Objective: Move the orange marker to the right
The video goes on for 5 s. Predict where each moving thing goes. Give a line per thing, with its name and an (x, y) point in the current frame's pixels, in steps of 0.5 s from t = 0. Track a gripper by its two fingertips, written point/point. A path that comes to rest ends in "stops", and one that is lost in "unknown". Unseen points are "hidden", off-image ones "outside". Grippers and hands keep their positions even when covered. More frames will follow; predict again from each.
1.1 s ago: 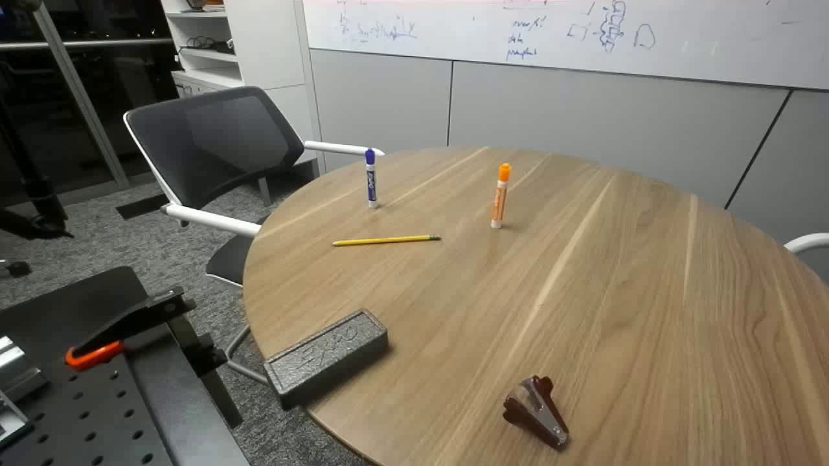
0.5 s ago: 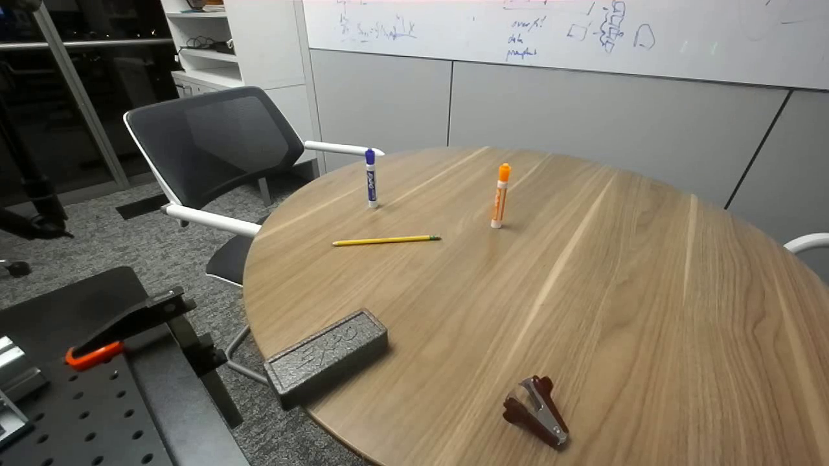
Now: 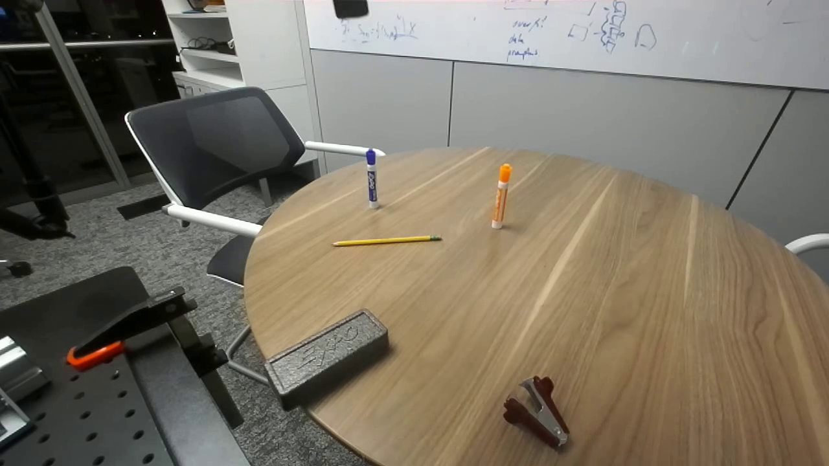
orange marker: (501, 195) (501, 195) (501, 195) (501, 195) (501, 195) (501, 195) (508, 188) (536, 177) (599, 197) (659, 249) (750, 330)
black robot gripper: (351, 17)/(425, 0) (426, 86)/(489, 87) (470, 138)/(520, 153) (473, 159)/(508, 181) (480, 168)/(507, 190) (489, 180)/(506, 196) (503, 183)/(513, 191) (533, 173)/(545, 178) (595, 195)/(612, 200) (654, 246)/(676, 255) (741, 325)/(769, 342)

